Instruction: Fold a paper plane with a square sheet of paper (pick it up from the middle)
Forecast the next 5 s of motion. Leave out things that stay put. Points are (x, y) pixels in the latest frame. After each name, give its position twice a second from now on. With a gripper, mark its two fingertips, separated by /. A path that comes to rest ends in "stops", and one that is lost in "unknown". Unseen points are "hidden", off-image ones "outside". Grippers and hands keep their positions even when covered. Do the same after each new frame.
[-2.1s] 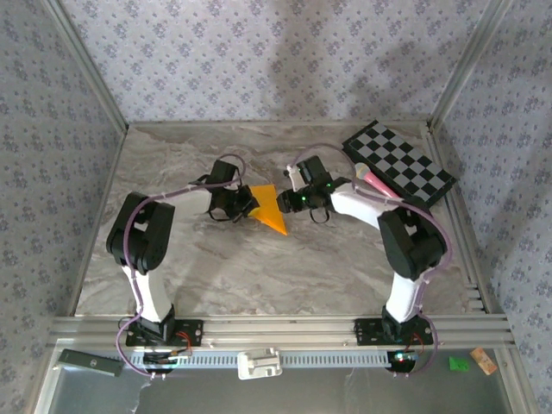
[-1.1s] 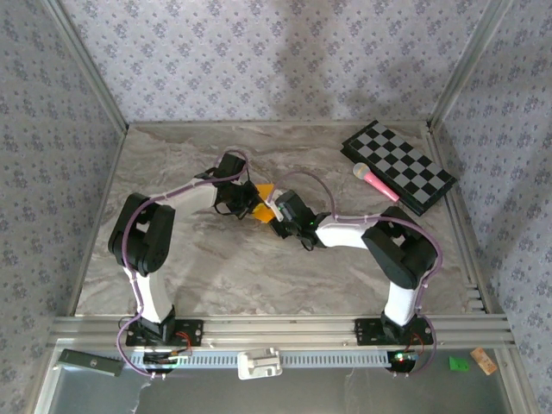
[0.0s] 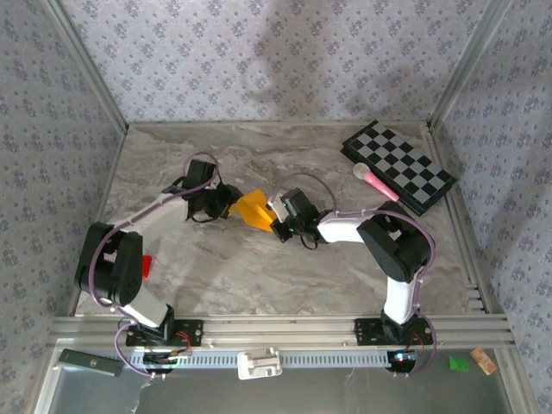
robot's left gripper: (236, 207)/(241, 199) (248, 217)/(251, 213) (253, 217)/(259, 210) (253, 221)/(260, 215) (251, 223)/(257, 217) (251, 215)/(258, 209) (253, 218)/(259, 212) stops

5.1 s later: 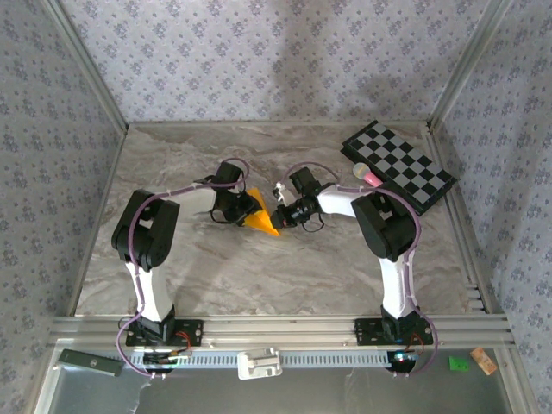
robot's left gripper: (252, 220)/(259, 214) (249, 207)/(255, 202) (258, 209)/(260, 207) (261, 211)/(263, 209) (261, 209)/(263, 207) (259, 209)/(261, 207) (263, 208)/(265, 206) (263, 209)/(265, 207) stops
robot's right gripper: (272, 226)/(272, 226) (272, 226)/(272, 226) (272, 225)/(273, 225) (271, 225)/(273, 225) (273, 225)/(273, 225) (273, 225)/(273, 225) (272, 225)/(273, 225) (273, 225)/(273, 225) (273, 225)/(273, 225) (274, 225)/(275, 226) (278, 218)/(283, 219)

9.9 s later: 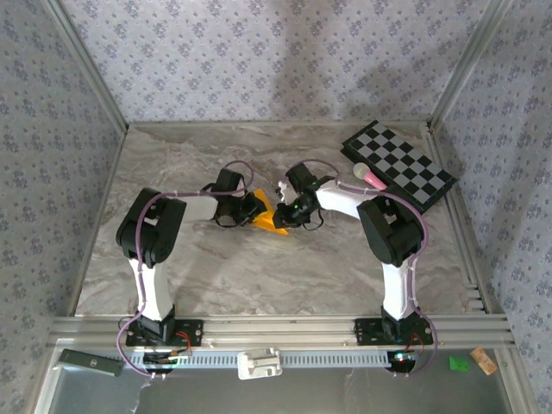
robot's left gripper: (264, 214)/(266, 212) (264, 214)/(266, 212) (264, 214)/(266, 212) (264, 214)/(266, 212) (264, 214)/(266, 212) (264, 214)/(266, 213) (264, 214)/(266, 213) (265, 214)/(267, 212) (269, 216)/(270, 216) (262, 214)/(263, 213) (244, 201)/(245, 200)

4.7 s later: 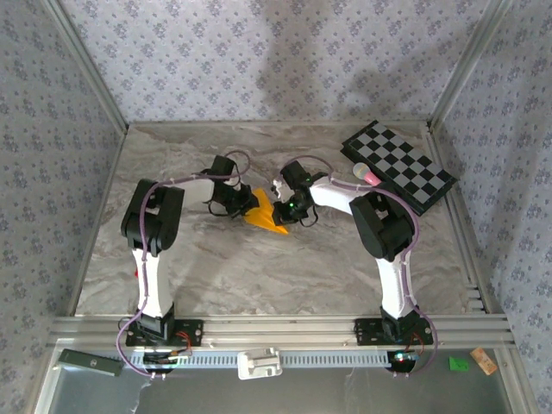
orange folded paper: (261, 210) (260, 209) (260, 209) (260, 210) (260, 210) (260, 210) (260, 209) (260, 208) (258, 202) (255, 188) (252, 174)
robot's left gripper: (257, 210)/(258, 209) (234, 195)/(235, 194) (241, 192)/(243, 191) (256, 205)/(257, 205) (256, 205)/(256, 205) (257, 205)/(257, 205) (253, 195)/(260, 189) (235, 211)/(243, 201) (234, 206)/(243, 194) (243, 190)/(252, 175) (254, 177)/(257, 169)
robot's right gripper: (278, 224)/(279, 224) (277, 223)/(278, 223) (276, 222)/(277, 222) (274, 222)/(275, 222) (267, 214)/(267, 214) (278, 227)/(278, 227) (277, 208)/(283, 209) (265, 205)/(270, 205) (264, 201)/(264, 201) (260, 172)/(260, 172) (259, 168)/(259, 168)

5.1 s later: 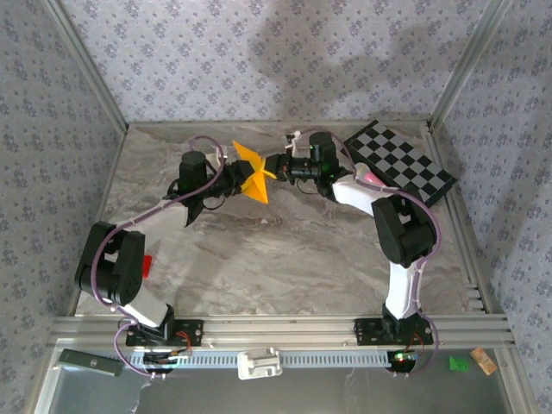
orange folded paper: (252, 172) (252, 169) (251, 171) (246, 175) (241, 185) (253, 194) (262, 199) (269, 199) (270, 198) (269, 199) (268, 190)
robot's left gripper: (255, 176)/(258, 169) (256, 172)/(258, 169) (257, 171)/(257, 170) (248, 175)/(249, 174) (239, 184)/(240, 184) (251, 195)/(254, 196) (263, 201)/(268, 202) (274, 199)/(287, 199) (213, 203)/(229, 196) (193, 215)/(216, 200) (198, 204)/(221, 187)
robot's right gripper: (259, 167)/(259, 167) (260, 164)/(260, 164) (261, 165)/(262, 167) (293, 161)/(302, 166) (314, 177)/(326, 181) (332, 181)/(345, 186) (343, 183)/(355, 190) (342, 184)/(355, 192) (269, 192)/(283, 194) (262, 198)/(266, 198) (265, 182)/(266, 182)

